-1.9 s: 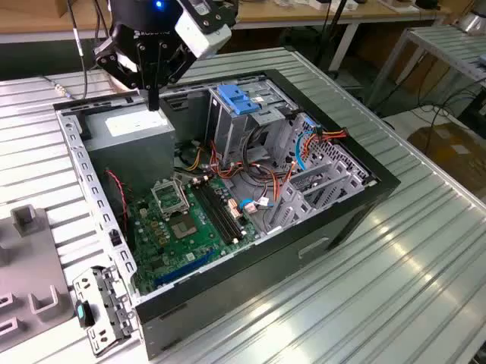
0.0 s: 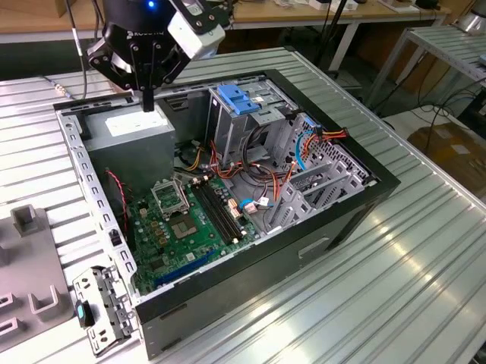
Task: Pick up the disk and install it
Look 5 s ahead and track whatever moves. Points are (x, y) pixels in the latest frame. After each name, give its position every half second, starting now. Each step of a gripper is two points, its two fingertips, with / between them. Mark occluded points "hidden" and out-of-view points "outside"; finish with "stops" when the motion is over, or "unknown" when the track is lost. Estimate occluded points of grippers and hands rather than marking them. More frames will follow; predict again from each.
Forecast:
gripper: (148, 108)/(148, 108) (146, 109)/(146, 109) (145, 109)/(144, 109) (143, 109)/(143, 109) (142, 110)/(141, 110) (140, 110)/(139, 110) (138, 110)/(138, 110) (137, 111)/(136, 111) (135, 111)/(134, 111) (133, 111)/(133, 111) (131, 112)/(130, 112)

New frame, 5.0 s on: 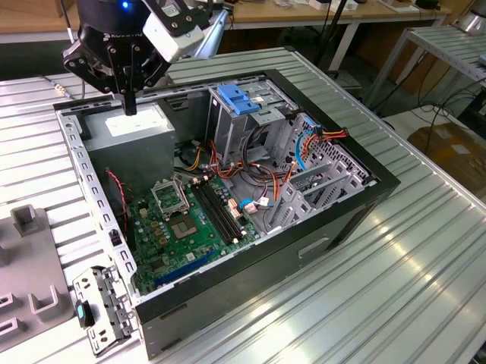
gripper: (131, 112)/(130, 112) (128, 112)/(128, 112) (125, 113)/(125, 113) (122, 114)/(121, 114) (118, 114)/(118, 114) (115, 115)/(114, 115) (112, 115)/(112, 115) (108, 116)/(108, 116) (105, 117)/(105, 117) (100, 118)/(100, 118) (96, 119)/(96, 119)

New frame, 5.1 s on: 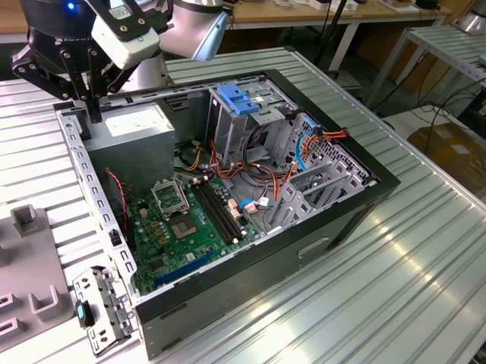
gripper: (96, 119)/(95, 119) (92, 119)/(91, 119) (86, 121)/(85, 121) (81, 121)/(81, 122) (77, 122)/(77, 122) (72, 123)/(71, 123) (67, 124)/(66, 124) (61, 125)/(61, 125) (51, 126)/(50, 126) (40, 124)/(40, 124) (28, 125)/(28, 125)

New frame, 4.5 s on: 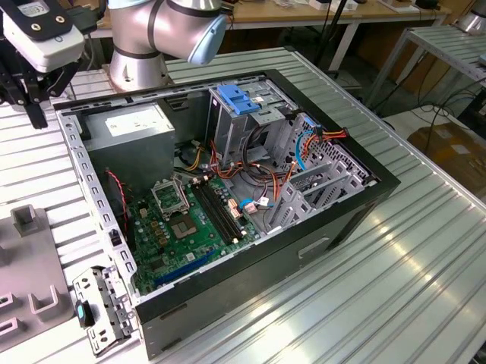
gripper: (40, 124)/(40, 124) (28, 125)/(28, 125) (19, 126)/(19, 126) (10, 128)/(9, 128) outside outside outside outside outside outside outside

